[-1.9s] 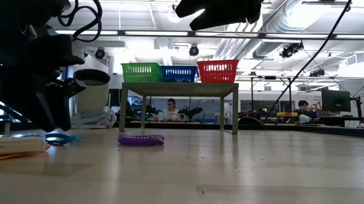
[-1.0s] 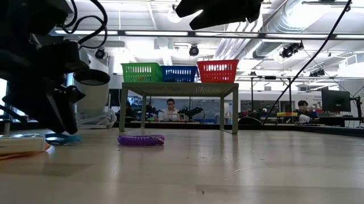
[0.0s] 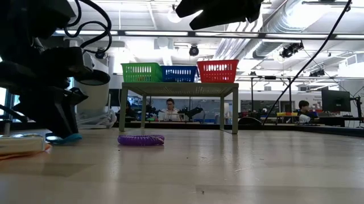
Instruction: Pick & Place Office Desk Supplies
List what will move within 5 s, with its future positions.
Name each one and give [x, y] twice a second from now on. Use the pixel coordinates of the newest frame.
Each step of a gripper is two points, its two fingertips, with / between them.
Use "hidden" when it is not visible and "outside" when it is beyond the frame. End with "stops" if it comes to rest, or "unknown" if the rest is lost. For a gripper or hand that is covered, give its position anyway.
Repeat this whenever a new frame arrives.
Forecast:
blue rubber band: [62, 138] [65, 138] [69, 135] [99, 79] [116, 44] [116, 41] [115, 39] [117, 43] [119, 45] [152, 76] hidden
robot's left gripper: [57, 155]/[50, 157] [61, 153]/[61, 153] [75, 128]/[74, 128] [98, 82]/[98, 82] [117, 29]/[117, 29] [119, 34]/[119, 34] [120, 32]/[120, 32] [118, 31]/[118, 31] [122, 24]/[117, 22] [123, 15]/[110, 9] [122, 17]/[111, 6]
robot's right gripper: [179, 16]/[191, 28] [179, 16]/[191, 28] [178, 15]/[191, 28] [172, 6]/[184, 23] [150, 27]/[166, 42] [117, 23]/[135, 47] [109, 34]/[124, 52] [116, 43]/[116, 43] [116, 43]/[116, 43] [143, 71]/[143, 71] outside

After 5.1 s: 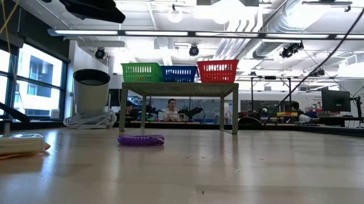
purple coil keychain: [141, 140] [141, 140] [141, 140] [141, 140] [141, 140] [141, 140] [139, 140] [134, 139] [131, 138] [128, 139] [101, 91]
robot's left gripper: [123, 19]/[114, 7] [121, 21]/[109, 7] [116, 26]/[100, 12] [119, 39]/[101, 28] [115, 46]/[96, 41] [134, 85]/[125, 86] [140, 127]/[133, 132] [130, 139]/[125, 146] [113, 163]/[107, 172] [105, 171]/[104, 172] [107, 98]/[107, 99]
robot's right gripper: outside [215, 38]/[215, 38] [216, 57]/[219, 58] [208, 43]/[219, 44] outside outside outside/[220, 4] [199, 5]/[213, 11] [195, 4]/[209, 13] outside/[192, 3] outside/[161, 3]

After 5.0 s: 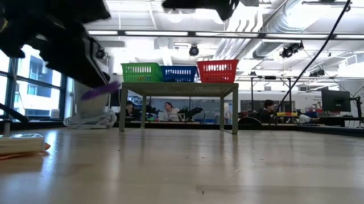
purple coil keychain: [101, 91] [86, 44] [95, 50] [99, 49] [118, 20] [147, 50] [148, 65] hidden hidden hidden hidden
robot's left gripper: [107, 98]/[107, 99] [97, 39]/[97, 40] [106, 47]/[106, 47] [105, 50]/[105, 49] [121, 12]/[121, 12] [146, 46]/[146, 45] [149, 55]/[150, 54] [146, 59]/[149, 56] [148, 45]/[151, 42] [136, 42]/[137, 37] [104, 24]/[96, 14]
robot's right gripper: outside/[161, 3] [137, 3]/[148, 27] outside/[143, 22] outside/[141, 20] outside/[137, 13] outside/[133, 22] outside/[117, 4] outside outside/[115, 0] stops

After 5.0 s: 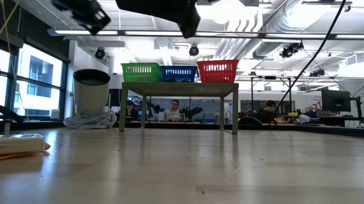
robot's left gripper: [104, 24]/[96, 14] outside outside outside outside outside outside outside outside outside outside
robot's right gripper: outside/[116, 1] outside/[117, 4] outside/[118, 6] outside outside outside outside outside outside stops

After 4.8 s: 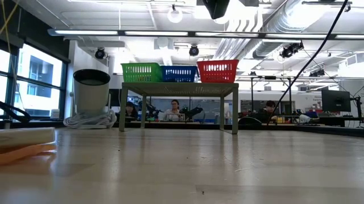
flat beige plastic case: [24, 139] [24, 139] [24, 107] [44, 44] [92, 33] [140, 21] [162, 31] [177, 46] [186, 54] [184, 59] hidden
orange rubber band: [25, 153] [27, 155] [32, 145] [32, 150] stops
robot's left gripper: outside outside outside outside outside [138, 24]/[142, 17] [160, 29]/[165, 23] [171, 47]/[177, 42] [181, 57]/[186, 52] [177, 62]/[184, 56] [176, 59]/[185, 52]
robot's right gripper: outside outside outside outside outside outside outside outside/[161, 18] outside/[168, 30] outside/[170, 32] outside/[167, 35]

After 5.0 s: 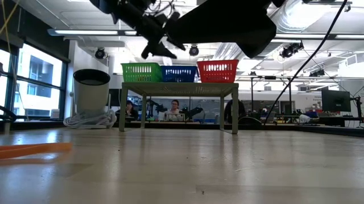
orange rubber band: [32, 150] [32, 150] [32, 150] [32, 150] [32, 150] [32, 150] [32, 150] [32, 149] [39, 147] [67, 110] [93, 76]
robot's left gripper: [176, 59]/[185, 52] [166, 15]/outside [76, 16]/outside [66, 63]/[38, 58] [45, 112]/[7, 119] [54, 122]/[22, 131] [48, 149]/[22, 159] [34, 176]/[22, 188] [39, 177]/[38, 177] [81, 102]/[81, 102] [108, 56]/[108, 56]
robot's right gripper: outside/[167, 35] outside/[163, 44] outside/[137, 42] outside/[136, 40] outside outside/[144, 8] outside/[140, 16] outside/[139, 18] outside/[139, 21] outside/[145, 39] outside/[145, 24]

